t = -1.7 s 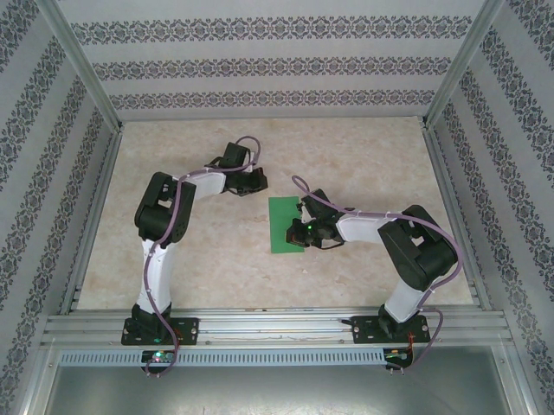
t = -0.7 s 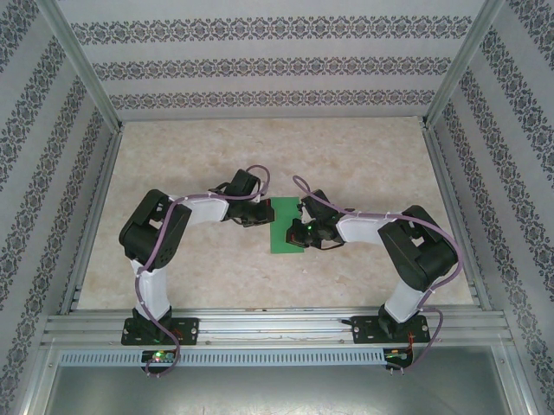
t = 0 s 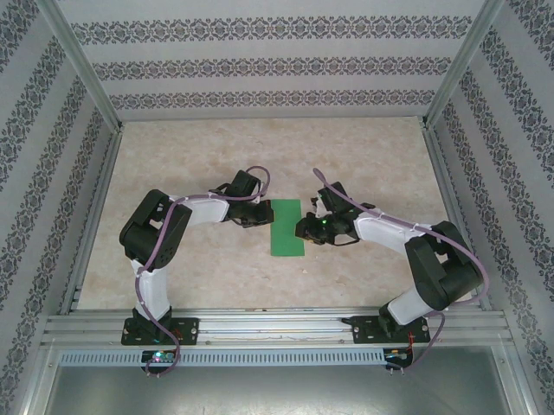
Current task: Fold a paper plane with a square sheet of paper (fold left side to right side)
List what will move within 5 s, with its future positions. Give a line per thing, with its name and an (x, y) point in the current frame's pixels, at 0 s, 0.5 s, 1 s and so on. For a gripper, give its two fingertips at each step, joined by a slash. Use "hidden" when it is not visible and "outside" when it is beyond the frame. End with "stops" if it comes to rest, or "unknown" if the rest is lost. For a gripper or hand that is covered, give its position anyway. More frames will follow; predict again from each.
robot's left gripper: (272, 221)/(272, 220) (272, 221)/(272, 221) (272, 220)/(273, 220) (272, 220)/(273, 220) (272, 220)/(273, 220) (270, 219)/(274, 218) (275, 225)/(289, 232) (292, 244)/(306, 263) (292, 240)/(301, 253) (297, 247)/(297, 247) (290, 243)/(290, 244)
robot's right gripper: (296, 235)/(301, 238) (298, 246)/(306, 250) (296, 248)/(304, 252) (293, 241)/(301, 245) (294, 226)/(301, 230) (298, 226)/(298, 226) (299, 225)/(300, 225) (300, 225)/(300, 226) (300, 226)/(301, 226) (300, 218)/(305, 222) (320, 223)/(324, 225)

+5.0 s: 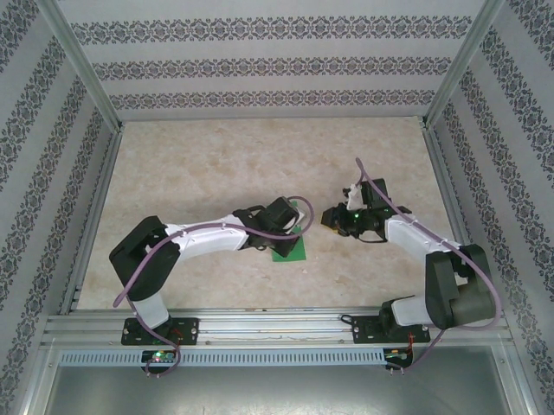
robot's left gripper: (290, 243)/(291, 244) (287, 246)/(288, 246) (284, 247)/(284, 247) (282, 244)/(282, 245) (282, 245)/(282, 245) (279, 241)/(279, 241) (277, 240)/(277, 240) (274, 244)/(274, 244) stops
robot's right gripper: (320, 222)/(324, 225) (302, 249)/(303, 249) (298, 258)/(298, 258) stops

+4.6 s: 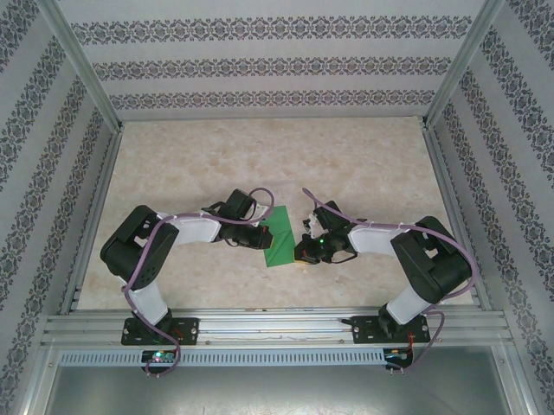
robot's left gripper: (271, 244)/(271, 244) (271, 245)/(271, 245) (272, 244)/(272, 244) (271, 244)/(272, 244) (272, 244)/(272, 244) (272, 244)/(272, 244) (271, 243)/(274, 243) (262, 223)/(266, 224) (272, 254)/(275, 254) (271, 258)/(275, 258) (270, 259)/(273, 259)
robot's right gripper: (294, 260)/(295, 260) (294, 260)/(295, 260) (292, 250)/(292, 250) (277, 240)/(277, 240) (278, 243)/(278, 243) stops

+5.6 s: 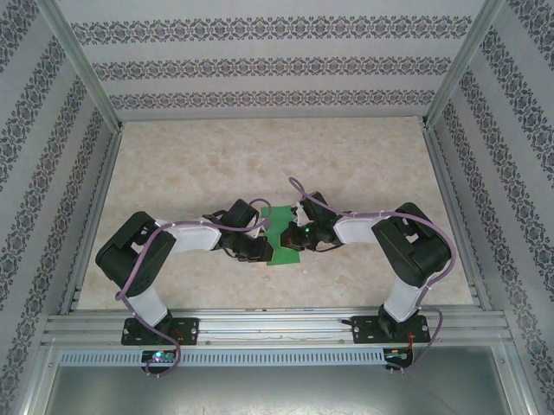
robot's left gripper: (269, 260)/(272, 260) (270, 260)/(270, 260) (270, 260)/(270, 260) (270, 260)/(270, 260) (270, 260)/(270, 260) (270, 260)/(270, 260) (270, 260)/(270, 260) (270, 260)/(270, 260) (270, 260)/(270, 260) (271, 255)/(271, 255) (280, 250)/(280, 250)
robot's right gripper: (280, 245)/(281, 245) (278, 244)/(278, 244) (276, 249)/(276, 249) (278, 250)/(278, 251) (283, 248)/(283, 248) (289, 241)/(290, 241) (298, 233)/(298, 233) (299, 226)/(299, 226) (289, 238)/(289, 238) stops

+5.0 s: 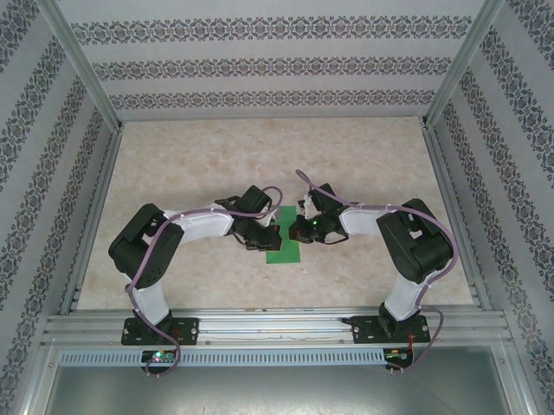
green folded paper: (282, 234) (282, 234) (282, 234) (282, 235) (283, 235) (283, 235) (283, 235) (283, 235) (283, 234) (283, 230) (289, 186)
robot's left gripper: (280, 250)/(280, 250) (279, 254)/(280, 254) (277, 257)/(278, 257) (272, 263)/(272, 263) (262, 255)/(268, 254) (265, 240)/(273, 239) (272, 240)/(274, 240) (270, 233)/(271, 233) (269, 234)/(270, 234) (260, 226)/(270, 225) (228, 191)/(245, 194)
robot's right gripper: (289, 239)/(290, 239) (290, 239)/(290, 239) (290, 239)/(290, 239) (290, 238)/(291, 239) (288, 237)/(293, 238) (294, 222)/(309, 226) (298, 229)/(311, 234) (292, 229)/(302, 232) (280, 231)/(288, 234) (282, 229)/(282, 229) (291, 190)/(291, 190)

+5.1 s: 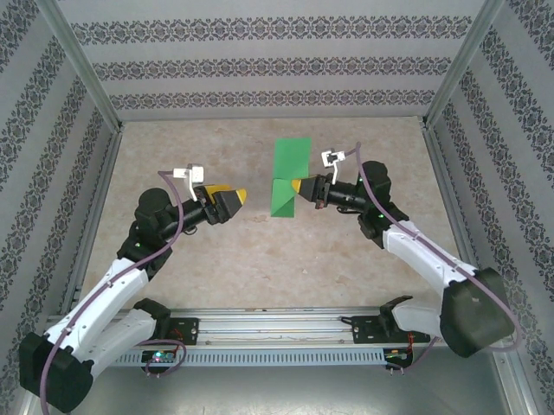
green folded paper: (290, 176) (280, 168) (276, 173) (272, 181) (265, 204) (257, 226) (262, 234) (266, 237) stops
robot's left gripper: (231, 187)/(245, 192) (259, 185)/(264, 193) (265, 186)/(267, 189) (262, 189)/(262, 190) (255, 220)/(256, 220) (248, 235)/(249, 235) (262, 238)/(265, 239) (282, 233)/(294, 233) (254, 217)/(265, 214) (236, 220)/(244, 217) (237, 221)/(245, 218)
robot's right gripper: (292, 183)/(292, 183) (285, 180)/(285, 180) (280, 183)/(280, 181) (300, 178)/(306, 174) (345, 197)/(369, 200) (359, 203)/(386, 210) (357, 205)/(382, 214) (350, 208)/(371, 216) (305, 229)/(312, 232) (280, 238)/(280, 238) (277, 242)/(277, 242)

